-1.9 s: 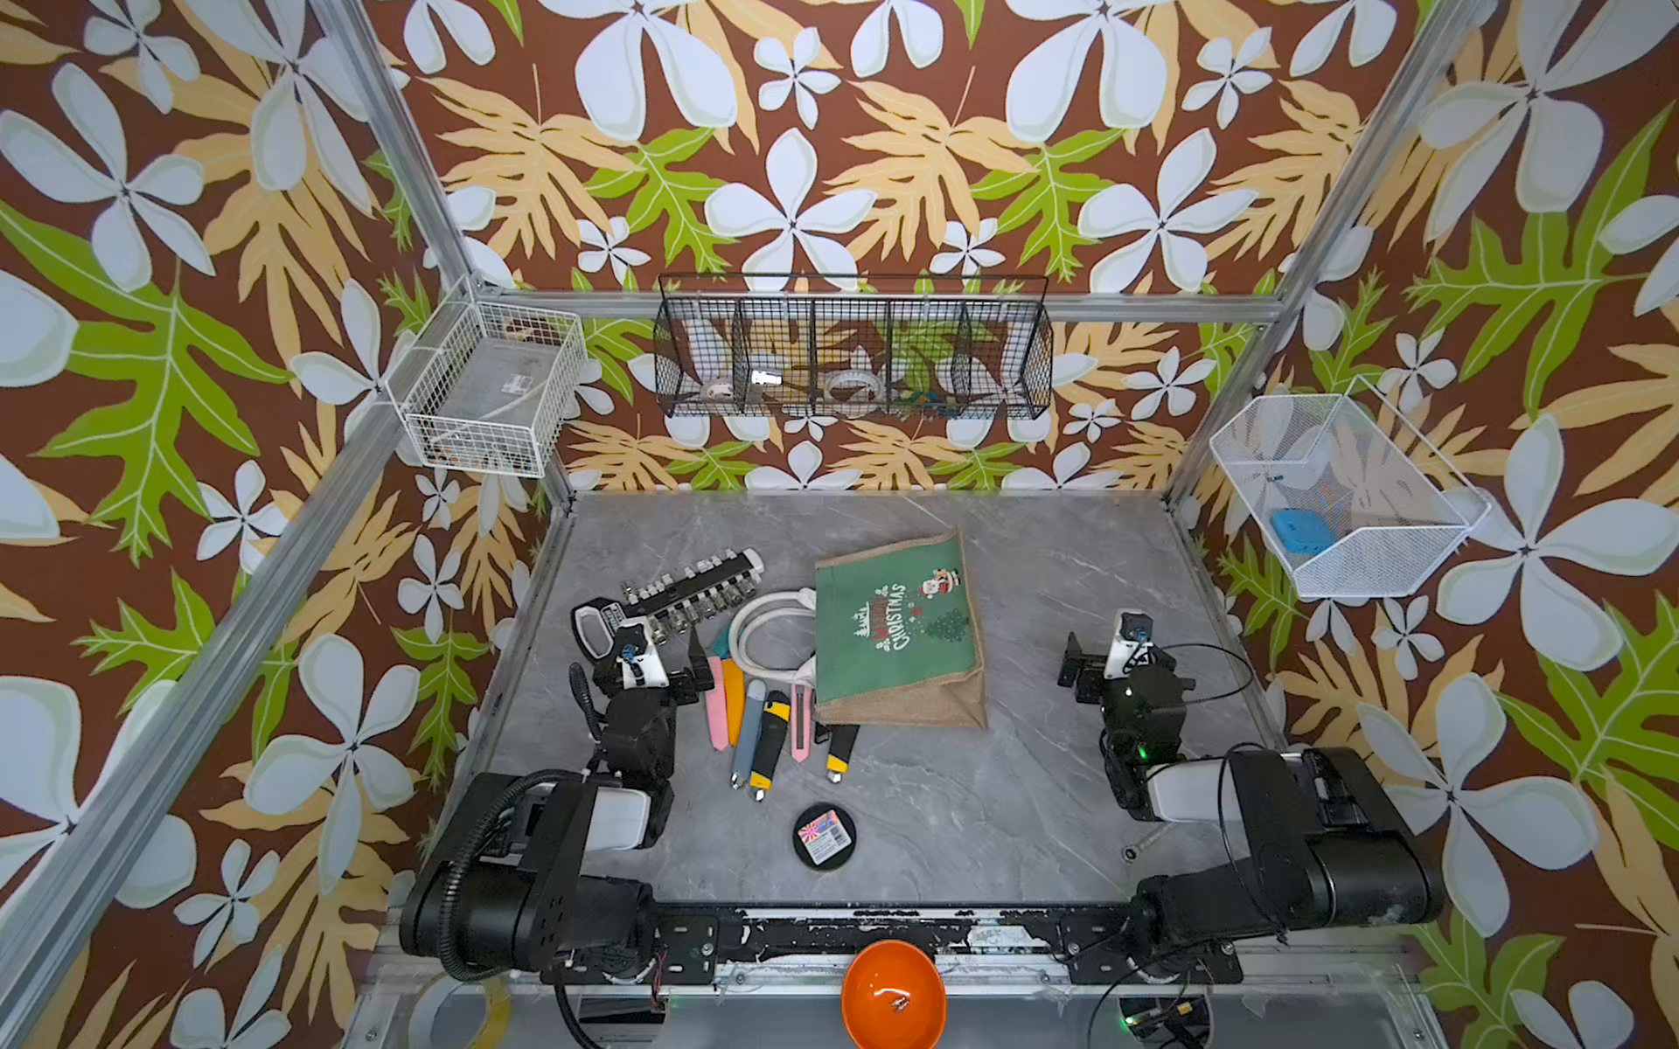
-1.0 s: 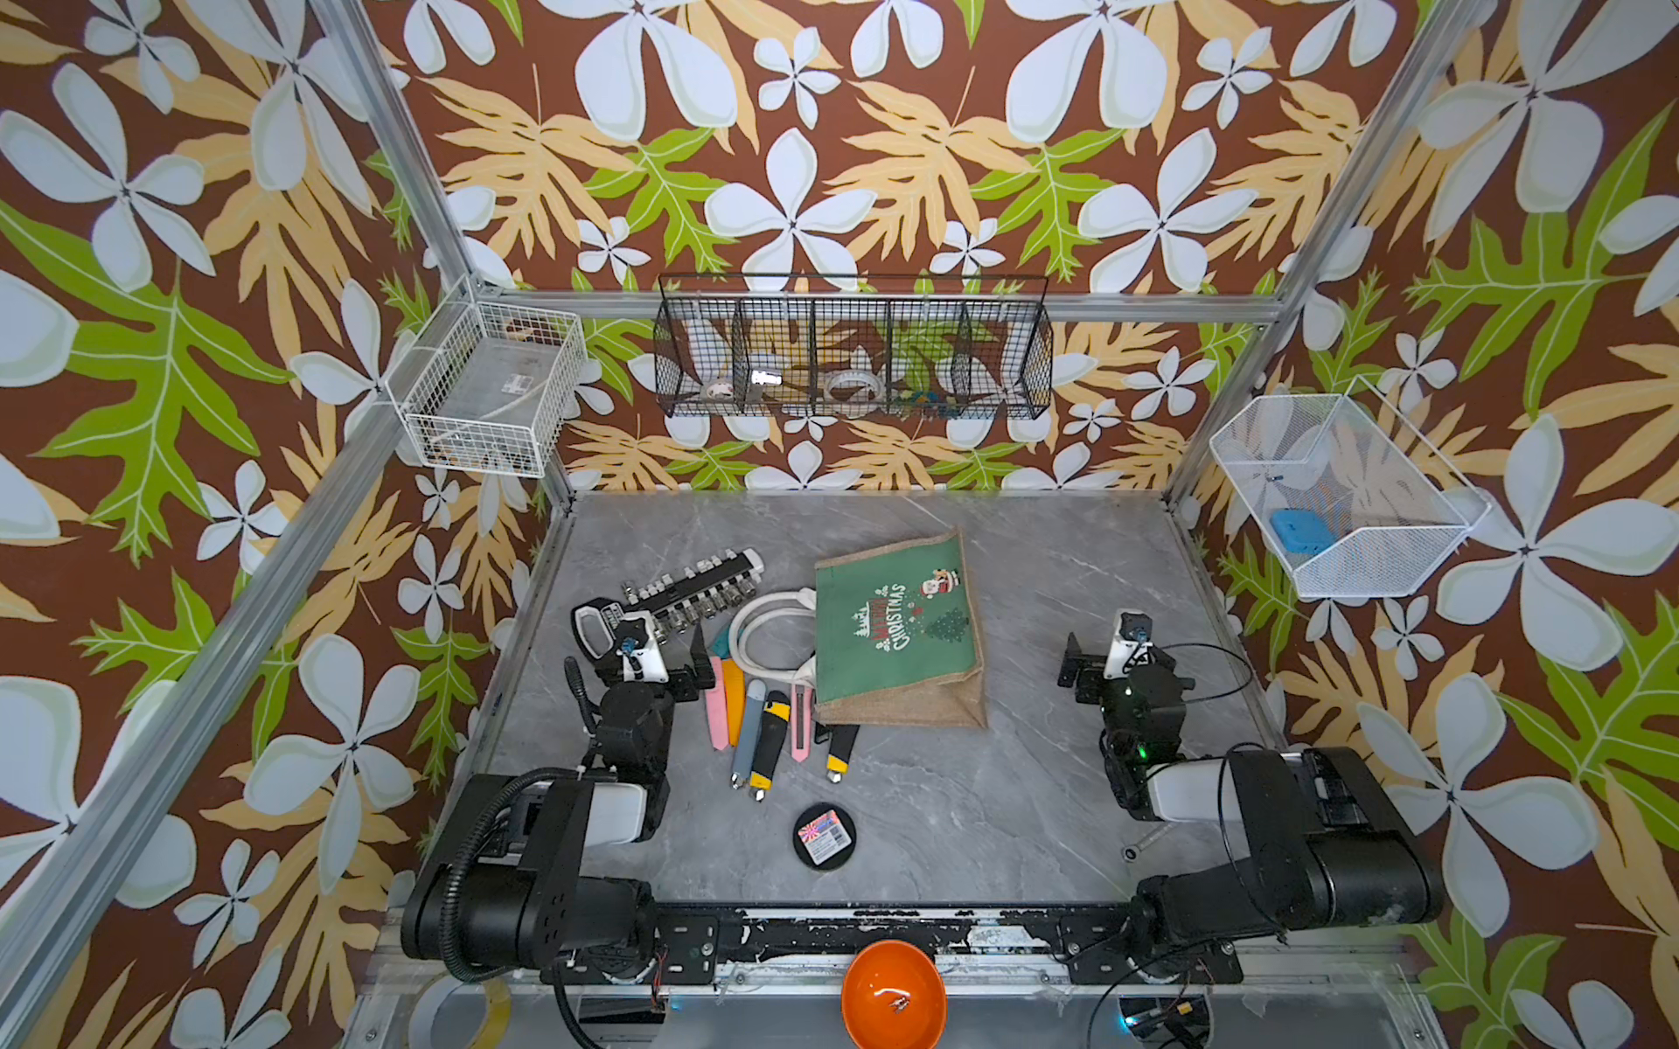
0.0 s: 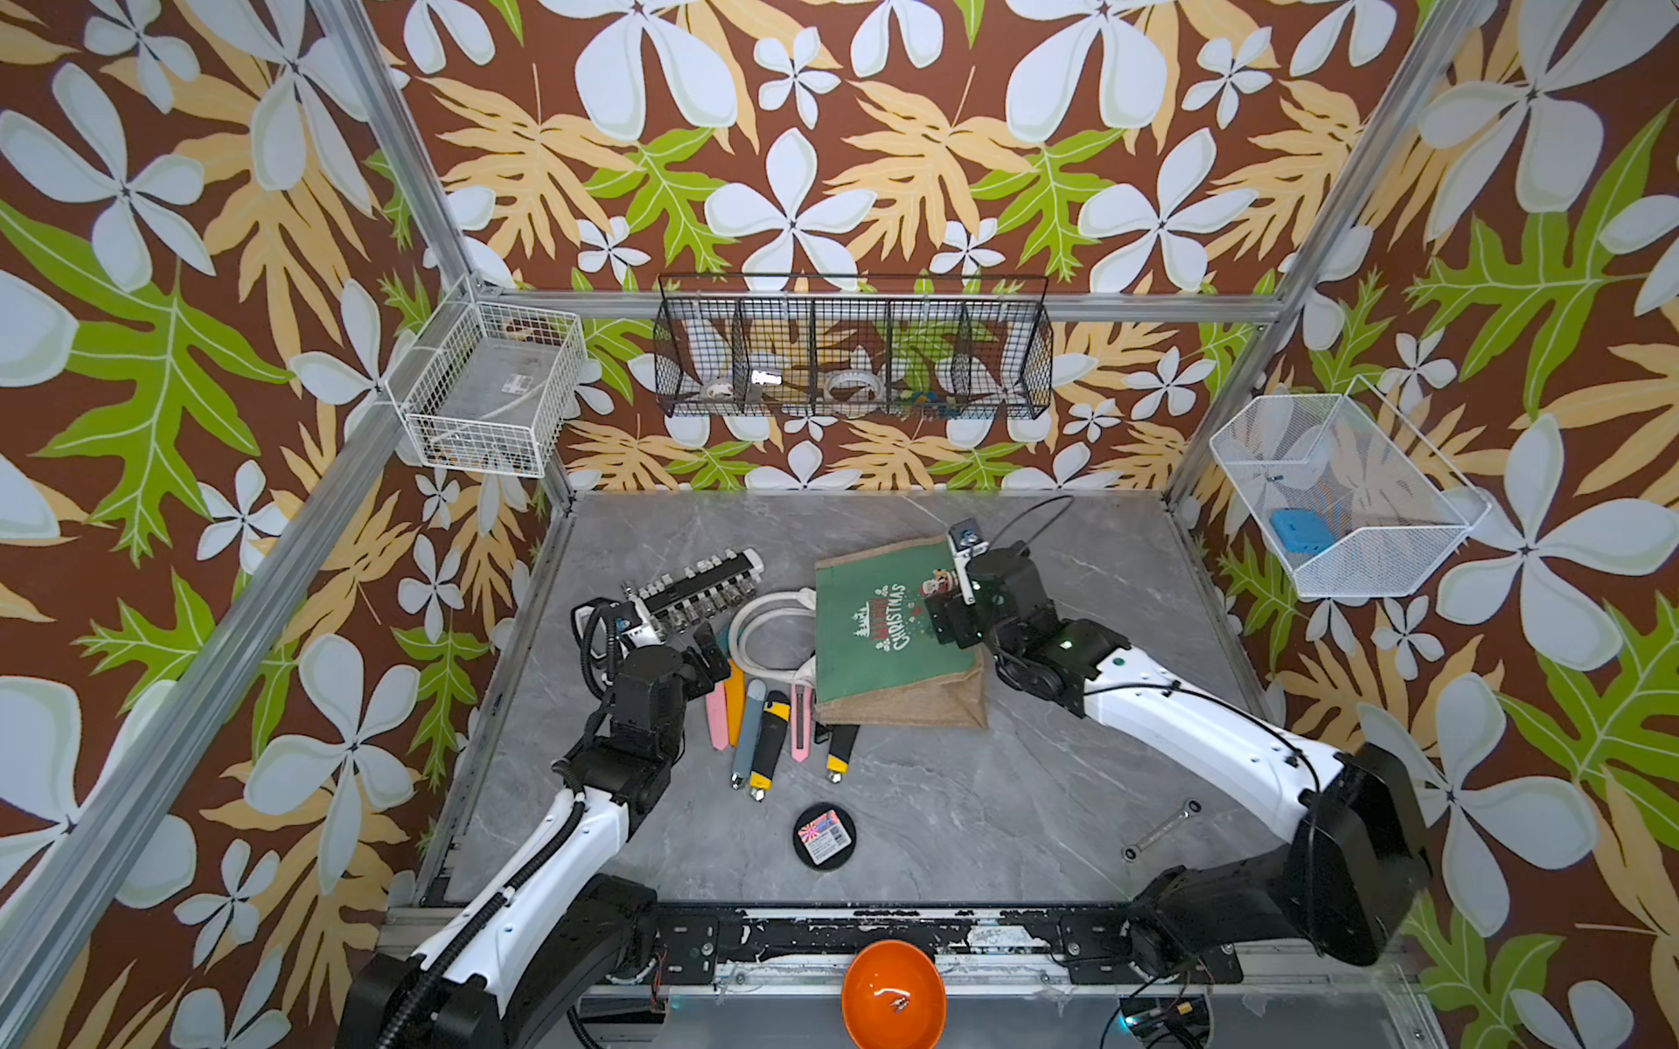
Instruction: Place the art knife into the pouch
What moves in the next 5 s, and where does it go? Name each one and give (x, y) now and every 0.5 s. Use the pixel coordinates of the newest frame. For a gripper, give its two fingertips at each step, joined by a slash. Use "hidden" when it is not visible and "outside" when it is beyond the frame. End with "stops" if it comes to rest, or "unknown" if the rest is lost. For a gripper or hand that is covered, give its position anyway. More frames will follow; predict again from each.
green and burlap Christmas tote bag: (889, 632) (889, 632) (889, 632) (889, 632) (893, 632) (901, 630) (922, 627) (932, 627) stops
robot's left gripper: (643, 653)/(707, 627) (623, 695)/(681, 659) (617, 700)/(674, 662) (612, 704)/(668, 666) (611, 710)/(666, 672) (612, 711)/(668, 673) (655, 700)/(711, 666) (717, 658)/(765, 632) (770, 647)/(812, 625) (816, 634)/(849, 613) (848, 625)/(861, 616)
robot's right gripper: (937, 595)/(1001, 570) (821, 625)/(852, 589) (779, 661)/(803, 627) (771, 686)/(792, 653) (781, 677)/(788, 665) (785, 639)/(787, 637) (835, 584)/(838, 581) (861, 559)/(864, 556) (878, 554)/(881, 551) stops

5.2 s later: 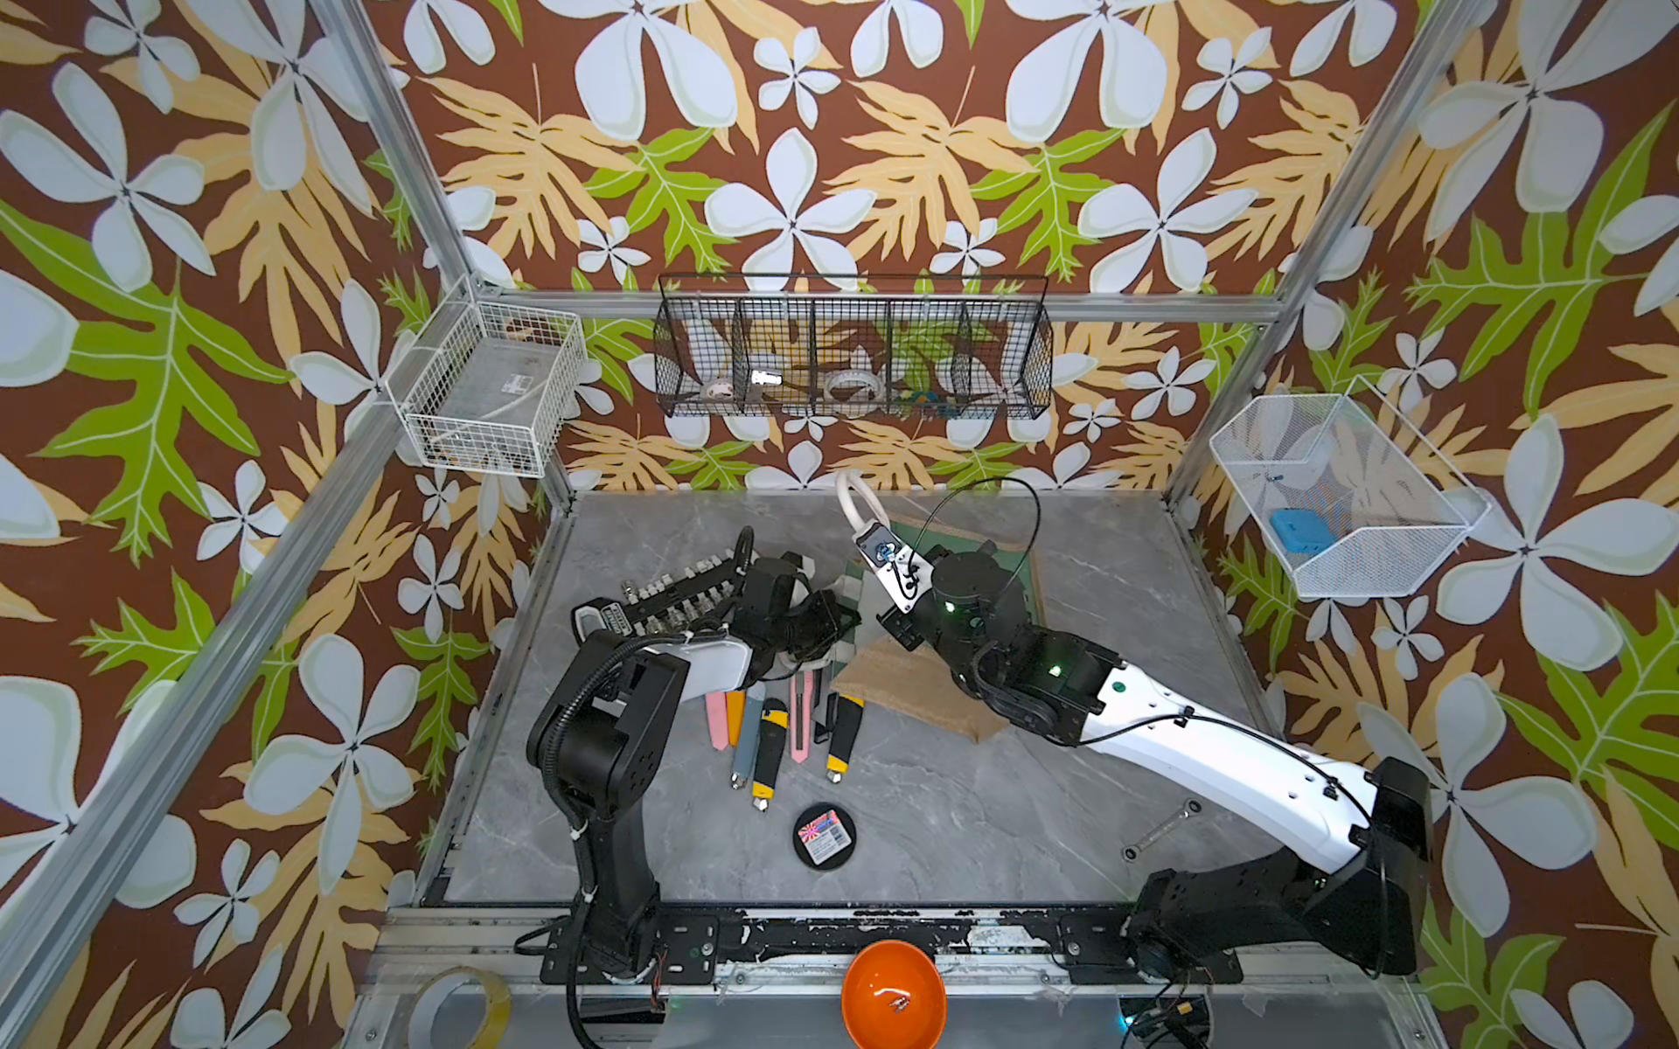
robot's left gripper: (858, 618)/(860, 616) (874, 591)/(876, 591) (899, 573)/(901, 572) (906, 569)/(908, 569) (883, 556)/(930, 550) (755, 579)/(826, 574) (673, 691)/(739, 669) (683, 713)/(724, 688) (693, 713)/(721, 697) (694, 700)/(717, 686) (705, 688)/(718, 681)
robot's right gripper: (885, 559)/(888, 556) (910, 572)/(913, 570) (957, 602)/(983, 593) (1023, 604)/(1108, 610) (1024, 627)/(1109, 634) (1031, 615)/(1118, 620) (1018, 626)/(1092, 627) (1015, 653)/(1087, 651) stops

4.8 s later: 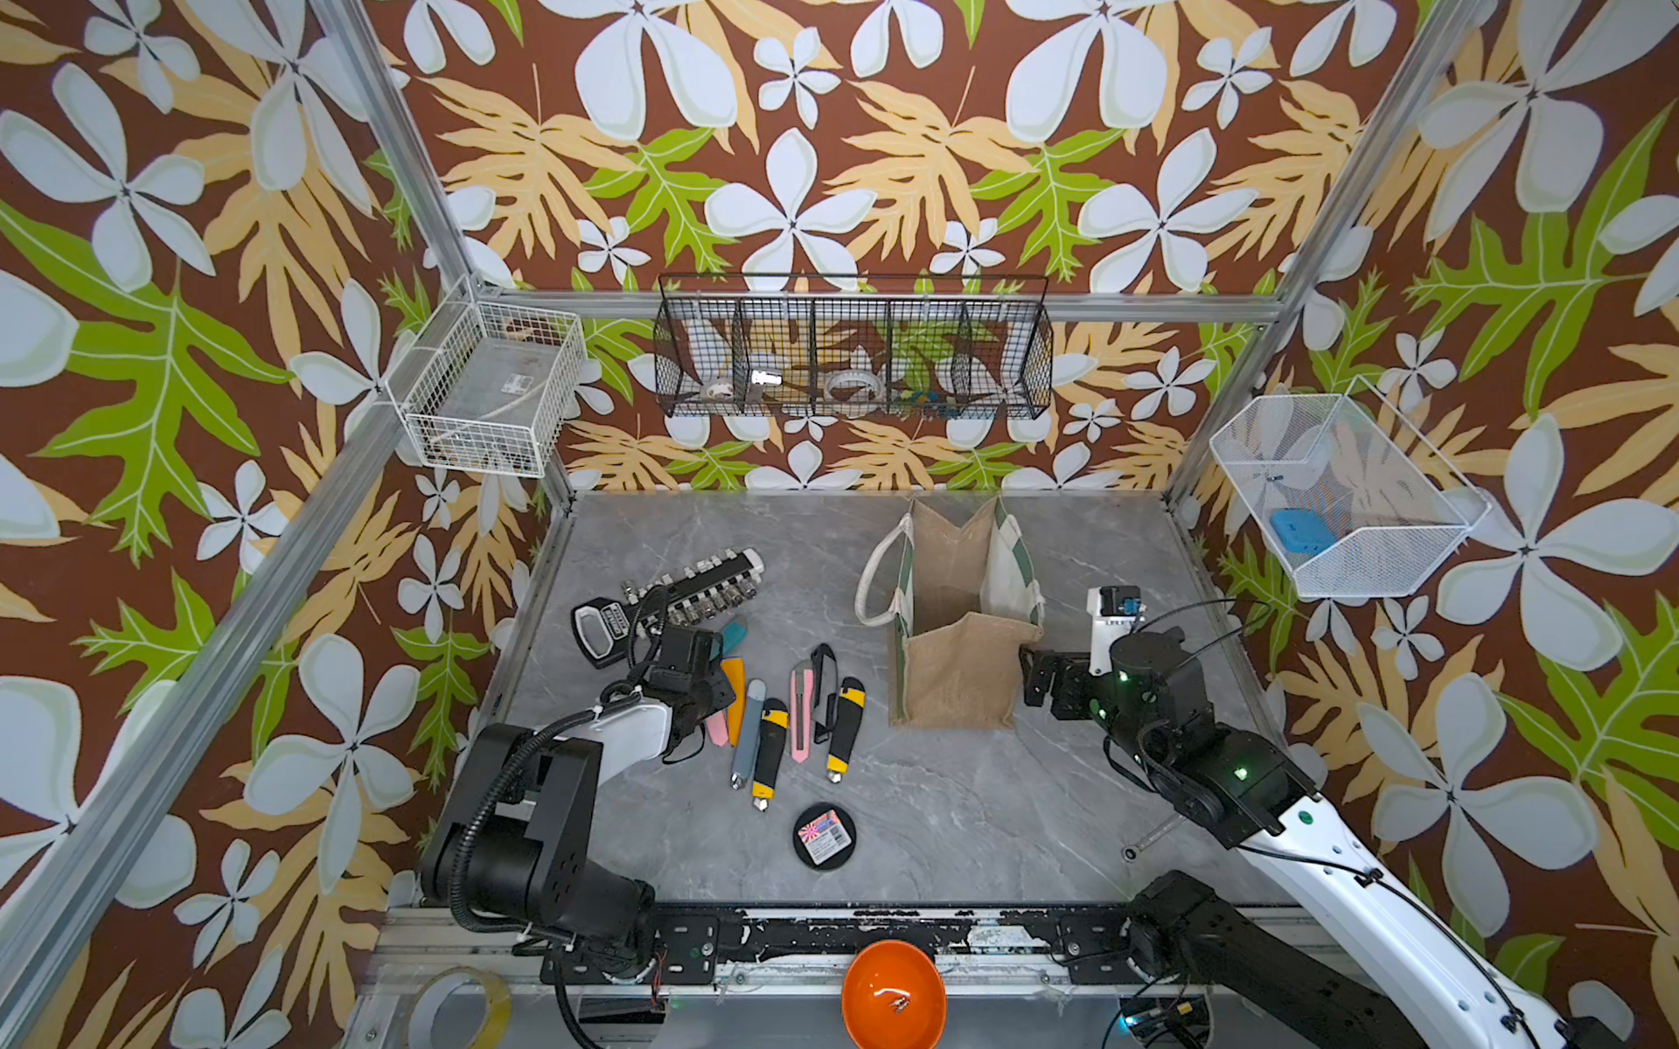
plain pink art knife: (714, 703) (711, 700) (711, 663) (789, 603) (876, 538) (944, 532) (949, 583) hidden hidden hidden hidden
robot's left gripper: (698, 696)/(718, 685) (705, 695)/(714, 691) (702, 656)/(711, 652) (781, 588)/(791, 586) (881, 526)/(892, 526) (948, 522)/(959, 522) (945, 573)/(967, 576) (902, 528)/(976, 539) (806, 605)/(878, 609) (713, 674)/(777, 662) (717, 703)/(772, 684)
robot's right gripper: (1021, 650)/(1094, 650) (1024, 649)/(1098, 651) (1013, 650)/(1083, 645) (1001, 653)/(1063, 636) (1018, 659)/(1079, 647) (1028, 656)/(1091, 652) (1028, 660)/(1090, 660) (1028, 652)/(1090, 654) (976, 640)/(1032, 636) (856, 680)/(901, 663) (801, 695)/(847, 677)

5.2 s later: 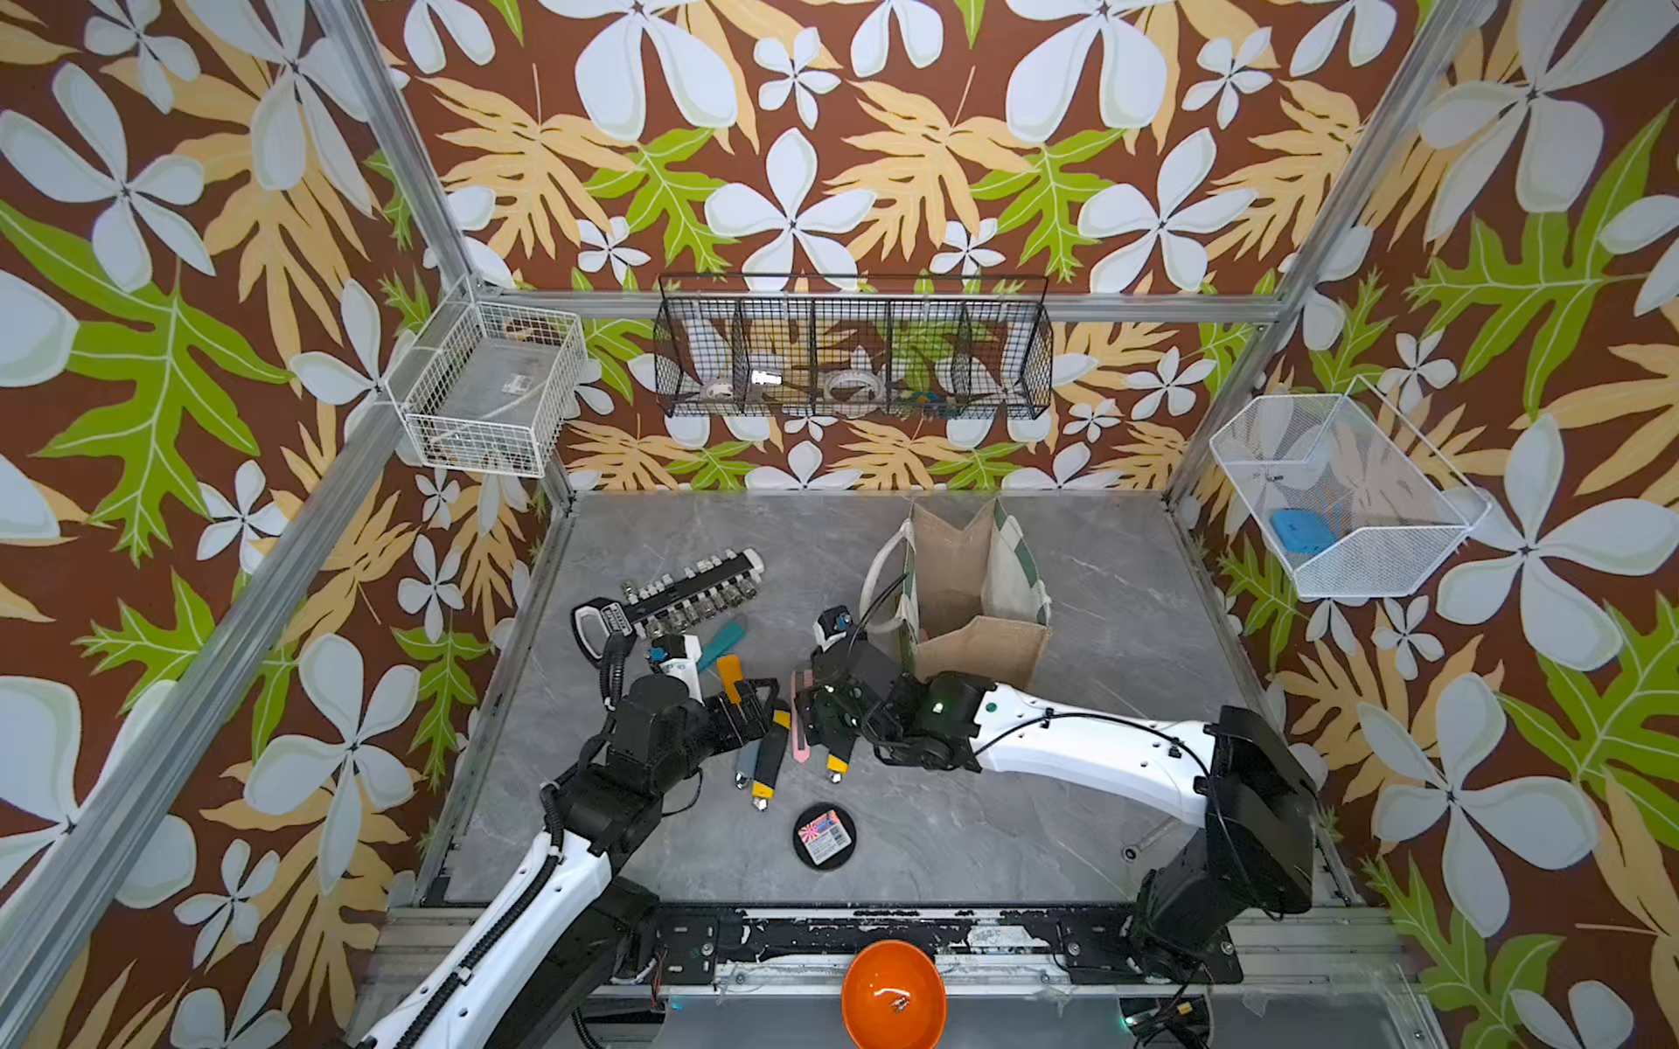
black and yellow utility knife: (845, 729) (845, 729) (845, 729) (845, 729) (850, 728) (857, 727) (859, 723) (853, 709) (831, 654) (837, 580) (930, 557)
robot's right gripper: (798, 702)/(850, 683) (823, 715)/(869, 705) (833, 716)/(872, 709) (832, 710)/(866, 704) (837, 705)/(867, 700) (841, 700)/(870, 695) (844, 700)/(865, 696) (837, 685)/(858, 680) (800, 622)/(820, 616) (799, 529)/(821, 521) (910, 508)/(935, 502)

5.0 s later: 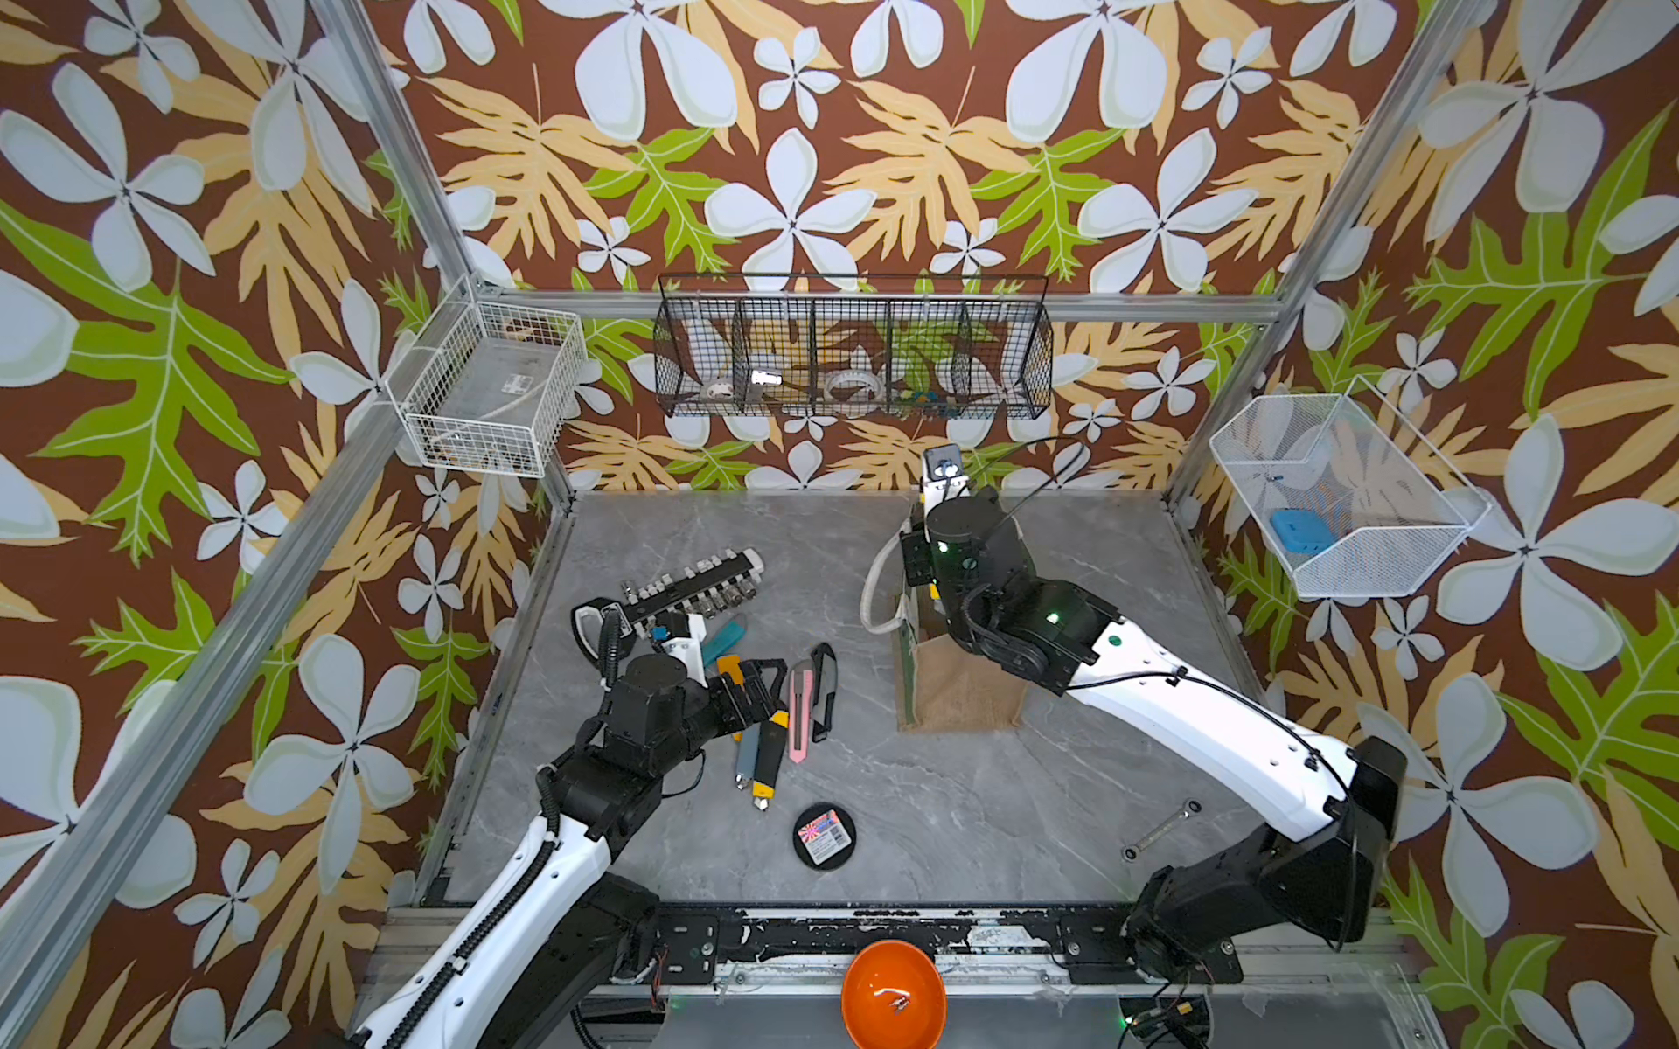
black and yellow utility knife: (937, 556) (974, 560) (969, 558) (949, 569) (926, 601) (921, 637) stops
robot's left gripper: (731, 682)/(783, 665) (740, 687)/(791, 668) (744, 688)/(794, 668) (743, 693)/(794, 674) (740, 695)/(793, 678) (709, 678)/(769, 660) (726, 697)/(779, 680) (784, 683)/(829, 671) (806, 666)/(845, 659) (813, 671)/(844, 667) (821, 672)/(852, 670)
robot's right gripper: (919, 507)/(943, 502) (969, 524)/(992, 522) (960, 491)/(983, 489) (938, 544)/(959, 543) (904, 574)/(960, 576) (927, 537)/(997, 535) (979, 658)/(1042, 645) (975, 706)/(1028, 693) (986, 716)/(1035, 698) (991, 715)/(1039, 702) (998, 711)/(1048, 703)

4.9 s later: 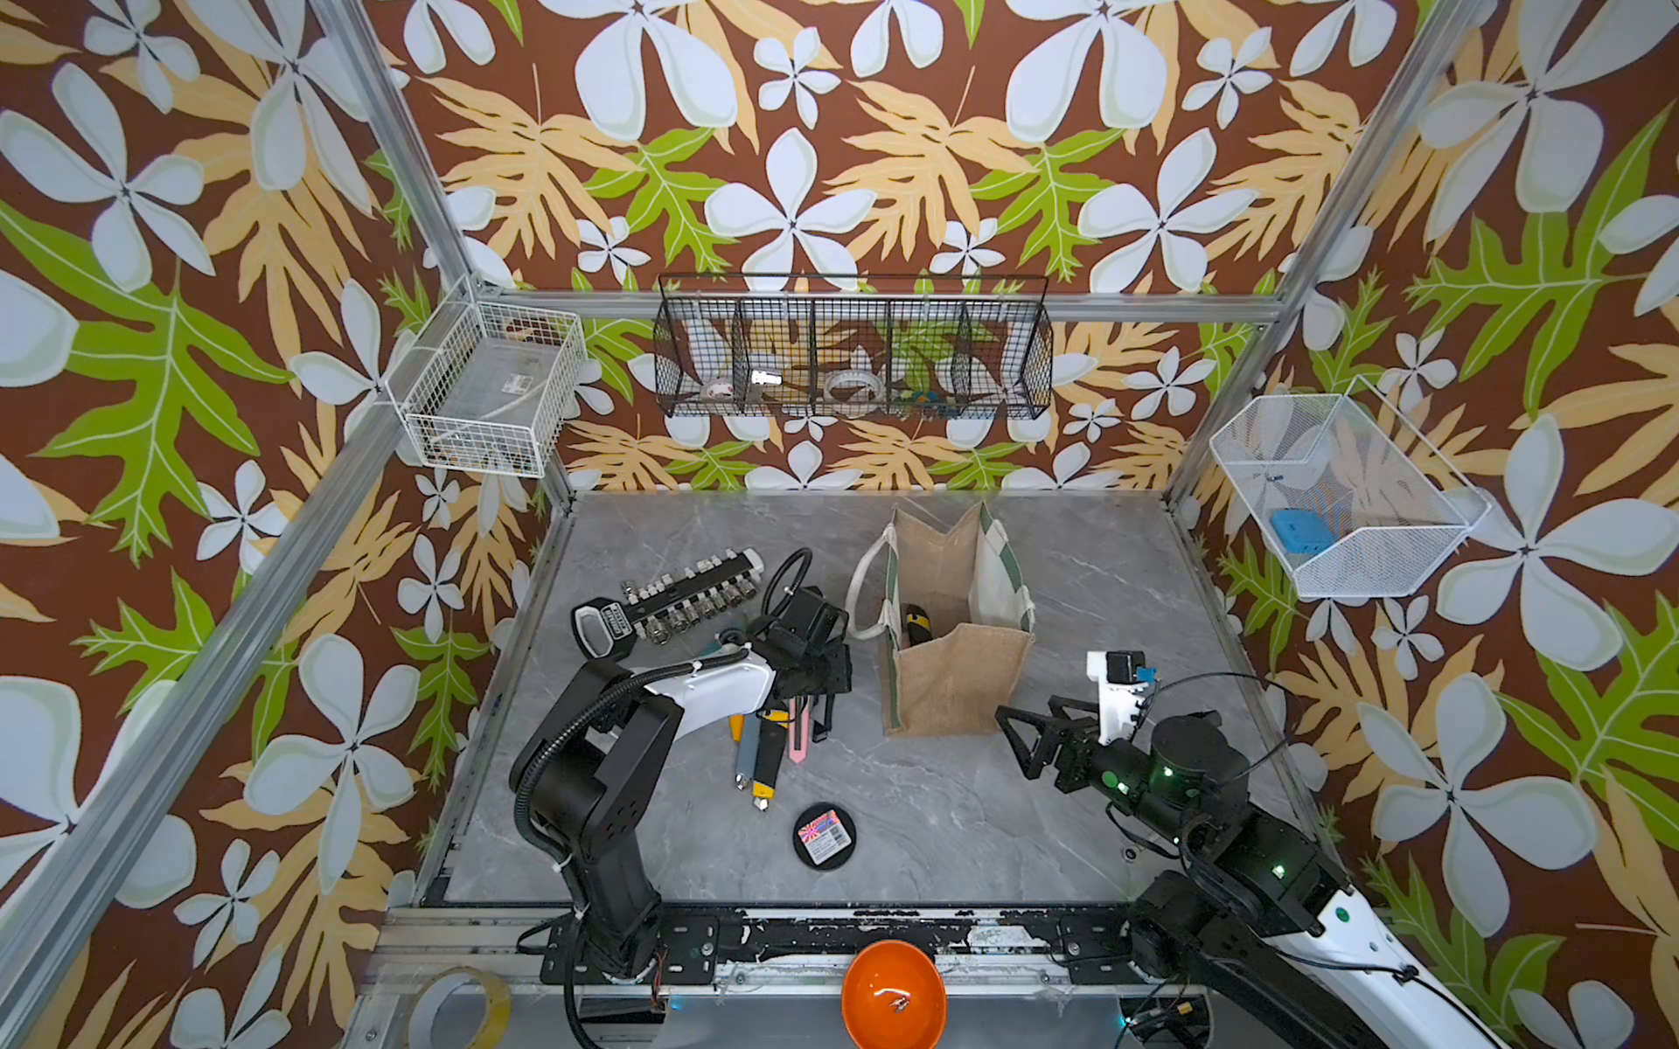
black and grey utility knife: (824, 692) (833, 689) (842, 682) (847, 669) (824, 666) (824, 664) (822, 662) (818, 657) (805, 641) (795, 622) hidden
robot's left gripper: (821, 672)/(852, 670) (824, 670)/(853, 669) (826, 666)/(857, 665) (828, 658)/(861, 658) (813, 666)/(849, 665) (817, 654)/(845, 654) (821, 650)/(842, 651) (814, 640)/(835, 640) (796, 619)/(819, 618) (798, 563)/(823, 561) (904, 512)/(931, 515)
robot's right gripper: (997, 712)/(1047, 703) (1000, 710)/(1051, 703) (999, 710)/(1050, 704) (1001, 708)/(1054, 702) (1003, 707)/(1056, 700) (1008, 709)/(1061, 702) (1009, 708)/(1062, 702) (1006, 688)/(1057, 681) stops

